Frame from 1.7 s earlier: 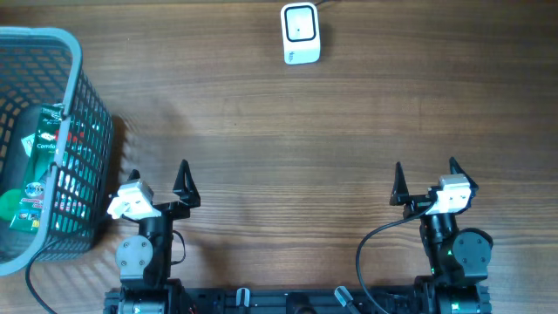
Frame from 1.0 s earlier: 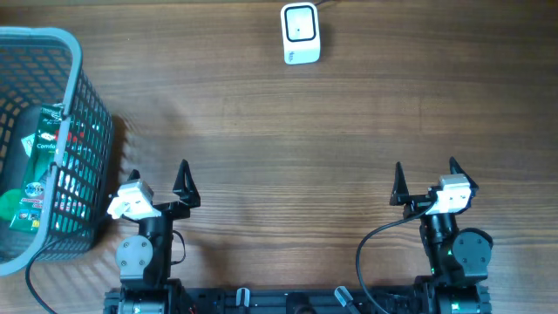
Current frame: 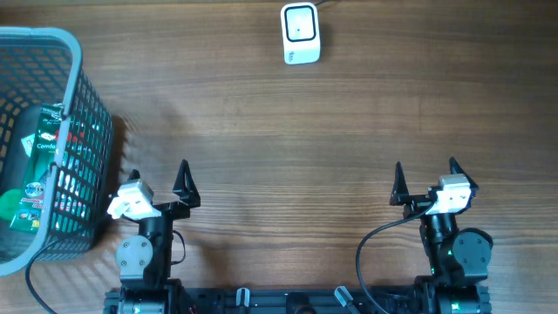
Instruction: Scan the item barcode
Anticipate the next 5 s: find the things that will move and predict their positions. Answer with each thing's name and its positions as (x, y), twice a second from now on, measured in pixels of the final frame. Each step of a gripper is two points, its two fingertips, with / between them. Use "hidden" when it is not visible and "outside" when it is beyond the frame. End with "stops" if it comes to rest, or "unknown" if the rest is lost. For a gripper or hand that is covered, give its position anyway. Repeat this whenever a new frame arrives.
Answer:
green 3M gloves pack: (47, 169) (47, 169) (47, 169) (47, 169) (47, 169) (45, 169) (30, 165) (6, 158) (105, 158) (235, 160) (284, 168)
jar with green lid: (12, 205) (12, 205) (12, 205) (12, 205) (12, 205) hidden hidden (10, 219) (10, 220) (10, 222) hidden
robot's left gripper: (139, 169)/(182, 162) (151, 166)/(194, 166) (130, 128)/(183, 127) outside outside/(4, 128) (12, 168)/(42, 144) (73, 169)/(77, 166) outside (152, 41)/(152, 41) (289, 170)/(289, 170) (268, 121)/(300, 140)

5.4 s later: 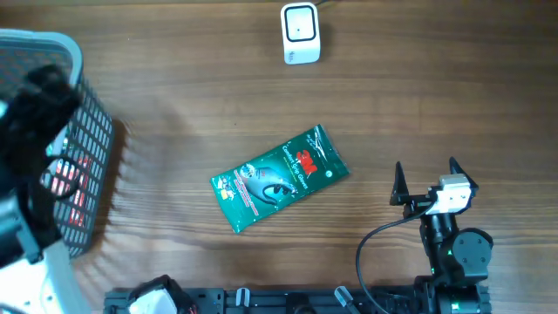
grey plastic basket: (49, 150) (49, 150) (49, 151) (48, 153) (48, 155) (47, 156) (47, 156) (47, 159) stops
light teal wipes pack: hidden (40, 154) (40, 154) (40, 155) (39, 157) (39, 158) (39, 158) (40, 162) (40, 166) stops
slim green and white pack: (65, 126) (65, 126) (65, 127) (65, 128) (63, 131) (63, 132) (63, 132) (61, 134) stops
robot's left gripper: (25, 106)/(66, 67) outside outside outside (5, 260)/(9, 213) (42, 242)/(48, 197) (23, 242)/(32, 194) (66, 262)/(76, 219) (67, 257)/(74, 217) (70, 260)/(76, 234) outside

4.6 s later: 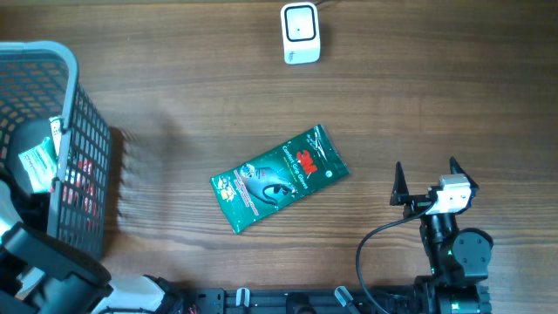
small red and white packet: (65, 186) (65, 186) (65, 186) (65, 186) (65, 186) (65, 186) (65, 186) (65, 186) (65, 186) (61, 185) (50, 182)
robot's left gripper: (51, 251)/(57, 225) outside (217, 89)/(243, 69) (344, 140)/(371, 137) (319, 133)/(363, 134) (18, 125)/(63, 72) outside/(19, 141) (9, 205)/(33, 160) (37, 202)/(63, 163) (53, 199)/(73, 170) (43, 187)/(56, 169)

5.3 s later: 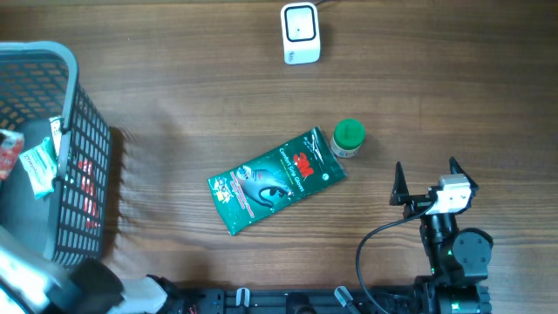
small red and white packet: (7, 153) (114, 153) (221, 153) (228, 152) stops
light teal wipes pack: (40, 167) (40, 167) (40, 167) (40, 167) (40, 167) (41, 164) (42, 161) (43, 157) (16, 141) (164, 118) (281, 149)
robot's left gripper: outside (148, 99)/(168, 89) (213, 152)/(238, 141) (40, 67)/(90, 27) outside/(1, 132) (45, 212)/(36, 169) (49, 206)/(39, 166) (45, 173)/(45, 172) outside (136, 112)/(136, 112) (310, 165)/(310, 165)

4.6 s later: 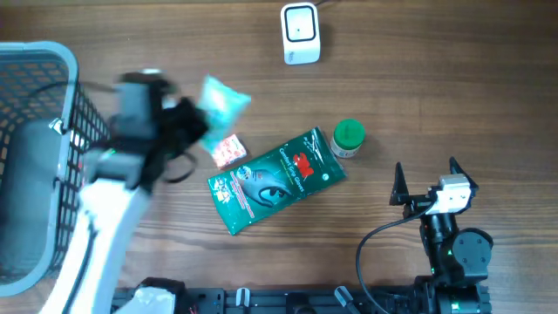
light teal wipes pack: (220, 112) (304, 163) (337, 190) stops
robot's left gripper: (201, 115)/(202, 115) (322, 173)/(322, 173) (312, 179)/(349, 182) (87, 86)/(131, 52) outside (24, 147)/(61, 119) (58, 151)/(93, 129) (72, 150)/(84, 142) outside/(22, 96) (50, 149)/(77, 135) (72, 148)/(77, 146)

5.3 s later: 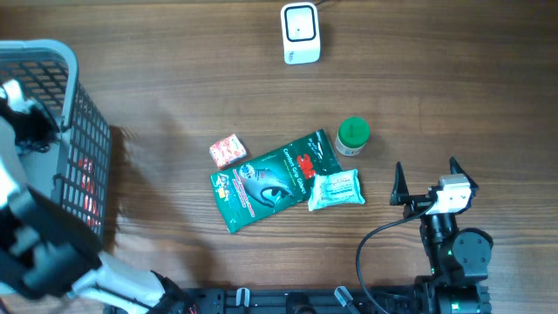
slim green and white pack: hidden (118, 85) (264, 98) hidden hidden (284, 126) stops
long red sachet: (88, 191) (88, 191) (88, 191) (88, 191) (88, 191) (88, 191) (88, 191) (85, 189) (82, 164) (123, 80) (244, 108)
robot's left gripper: (49, 135)/(54, 133) (131, 89)/(141, 90) (303, 122)/(311, 125) (288, 135)/(312, 138) outside/(4, 64) (43, 178)/(28, 132) (72, 186)/(73, 145) (90, 194)/(94, 156) (44, 157)/(44, 156) (83, 54)/(84, 54) (273, 112)/(273, 112)

